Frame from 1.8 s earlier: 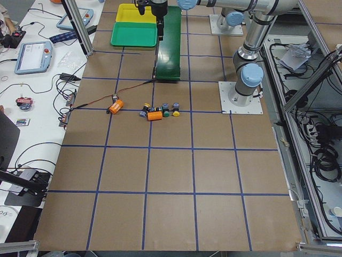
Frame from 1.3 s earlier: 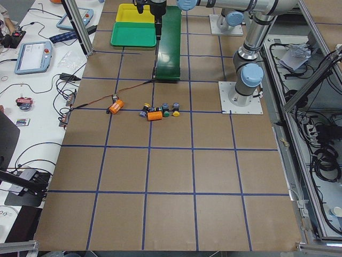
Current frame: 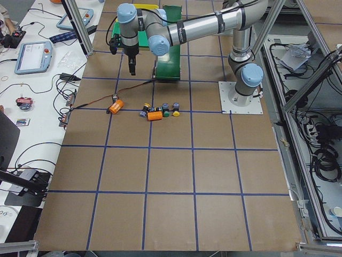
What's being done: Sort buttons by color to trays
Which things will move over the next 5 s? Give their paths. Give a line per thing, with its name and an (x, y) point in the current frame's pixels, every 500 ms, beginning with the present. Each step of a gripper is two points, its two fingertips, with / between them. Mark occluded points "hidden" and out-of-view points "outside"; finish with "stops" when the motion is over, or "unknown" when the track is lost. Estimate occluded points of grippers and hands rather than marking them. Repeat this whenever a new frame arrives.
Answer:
orange cylinder: (116, 107) (116, 107) (116, 107) (116, 107) (117, 107) (118, 107) (130, 97) (147, 82) (163, 67) stops
robot's left gripper: (133, 78)/(133, 66) (129, 99)/(128, 87) (125, 106)/(120, 95) (120, 109)/(115, 99) (120, 114)/(115, 104) (119, 113)/(117, 107) (125, 104)/(122, 98) (148, 79)/(143, 75) (168, 69)/(161, 67) stops

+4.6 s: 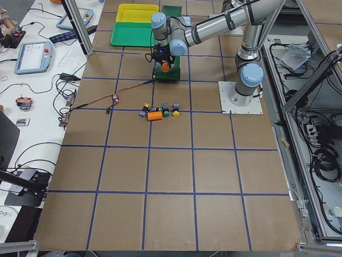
orange cylinder: (166, 66) (166, 66) (166, 65) (166, 65) hidden hidden hidden hidden (168, 53) (168, 51) (168, 50)
orange cylinder: (155, 116) (155, 116) (155, 116) (155, 116) (155, 116) (155, 116) (155, 118) (155, 119) (156, 113) (158, 101) (160, 88)
robot's left gripper: (170, 68)/(163, 67) (170, 70)/(162, 69) (172, 67)/(159, 64) (167, 73)/(157, 66) (163, 99)/(155, 88) (160, 115)/(157, 102) (156, 122)/(156, 108) (154, 126)/(154, 113) (155, 124)/(154, 117) (155, 119)/(154, 112) (161, 93)/(156, 88)

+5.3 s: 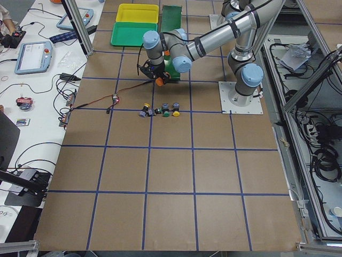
orange cylinder: (168, 49) (168, 47) (168, 44) (168, 42) (168, 41) (169, 39) (169, 37) (169, 36) (169, 34) (169, 32) hidden
orange cylinder: (161, 80) (165, 73) (168, 66) (166, 61) (166, 58) (167, 56) (167, 54) (168, 52) (168, 50) (168, 49) hidden
yellow push button: (145, 110) (145, 110) (145, 110) (145, 110) (145, 110) (145, 110) (145, 110) (145, 110) (144, 107) (142, 100) (152, 83)
robot's left gripper: (167, 78)/(162, 75) (172, 65)/(166, 64) (173, 65)/(166, 64) (172, 67)/(160, 63) (166, 83)/(155, 75) (146, 102)/(139, 92) (139, 114)/(134, 102) (144, 119)/(139, 108) (148, 116)/(145, 111) (145, 108)/(141, 104) (154, 86)/(149, 83)

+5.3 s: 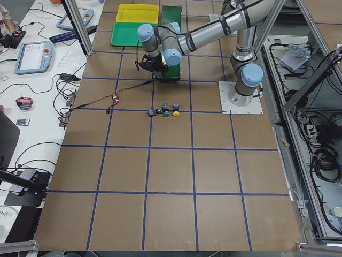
orange cylinder: hidden hidden hidden (169, 40) (169, 38) (170, 36) (170, 35) (170, 33) (170, 31) hidden hidden
yellow push button: (160, 72) (162, 68) (165, 64) (167, 61) (167, 59) (167, 57) (168, 55) hidden hidden hidden hidden
green push button: (155, 112) (155, 112) (155, 112) (155, 112) (155, 112) (155, 112) (155, 110) (154, 100) (153, 90) (161, 73) (165, 64)
robot's left gripper: (164, 75)/(159, 73) (170, 66)/(165, 65) (170, 67)/(163, 66) (166, 72)/(155, 66) (160, 96)/(151, 87) (155, 110)/(150, 99) (156, 118)/(155, 108) (155, 116)/(154, 111) (156, 94)/(153, 90) (164, 70)/(159, 68) (169, 65)/(164, 63)
robot's right gripper: outside outside outside outside outside outside outside outside outside (170, 2)/outside (169, 7)/(180, 4)

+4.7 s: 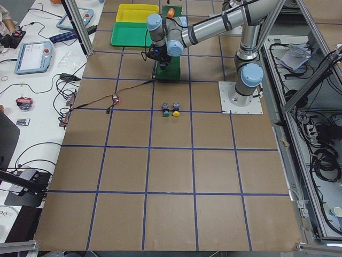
orange cylinder: (170, 14) (170, 13) (170, 11) (170, 11) hidden hidden hidden hidden (173, 2) stops
orange cylinder: hidden hidden hidden (171, 23) (171, 22) (171, 20) (171, 18) (172, 17) (172, 15) (172, 13) (172, 12)
yellow push button: hidden hidden hidden (168, 43) (169, 41) (169, 39) (168, 37) (168, 35) (166, 30) (161, 24) (155, 18)
green push button: (165, 65) (166, 63) (167, 61) (168, 59) (168, 57) (168, 55) (168, 53) (168, 51) (169, 49) (169, 48) hidden
green push button: (166, 110) (166, 110) (166, 110) (166, 110) (166, 110) (166, 110) (165, 112) (164, 113) (163, 111) (164, 101) (167, 84)
robot's left gripper: (167, 65)/(162, 64) (171, 65)/(163, 64) (169, 67)/(157, 61) (163, 86)/(157, 75) (160, 101)/(162, 89) (161, 110)/(168, 100) (162, 113)/(170, 103) (159, 114)/(168, 105) (159, 113)/(163, 109) (157, 100)/(161, 97) (160, 71)/(166, 69)
robot's right gripper: (169, 5)/(179, 1) (169, 10)/(180, 7) (166, 18)/(178, 15) (163, 25)/(174, 23) (164, 29)/(175, 27) (164, 32)/(176, 30) (163, 36)/(175, 34) (164, 38)/(174, 36) (165, 37)/(170, 36) (159, 27)/(164, 26) (152, 17)/(157, 16)

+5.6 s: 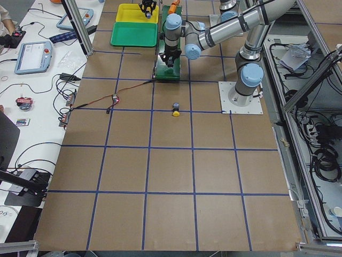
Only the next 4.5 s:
orange cylinder: (172, 10) (172, 9) (172, 8) (172, 6) (172, 5) (172, 4) (177, 6) (182, 8) (184, 9) (184, 9)
green push button: hidden hidden hidden hidden hidden (169, 35) (167, 33) (165, 31) (158, 29) (147, 29)
green push button: (170, 65) (170, 66) (170, 67) (170, 66) (170, 62) (170, 57) (171, 56) (171, 54) (171, 53) hidden
yellow push button: (176, 110) (176, 110) (176, 110) (176, 110) (176, 110) (176, 110) (176, 110) (176, 110) (173, 101) (167, 83)
robot's left gripper: (167, 65)/(172, 63) (165, 64)/(176, 62) (160, 67)/(173, 65) (159, 86)/(172, 81) (165, 98)/(179, 94) (170, 104)/(183, 100) (169, 107)/(182, 103) (171, 109)/(181, 106) (171, 106)/(177, 105) (164, 85)/(170, 85)
robot's right gripper: (146, 17)/(151, 16) (144, 16)/(154, 14) (148, 18)/(159, 16) (153, 23)/(165, 21) (157, 30)/(168, 28) (160, 33)/(171, 32) (162, 35)/(173, 33) (164, 34)/(169, 33) (154, 27)/(159, 26) (143, 30)/(149, 29)

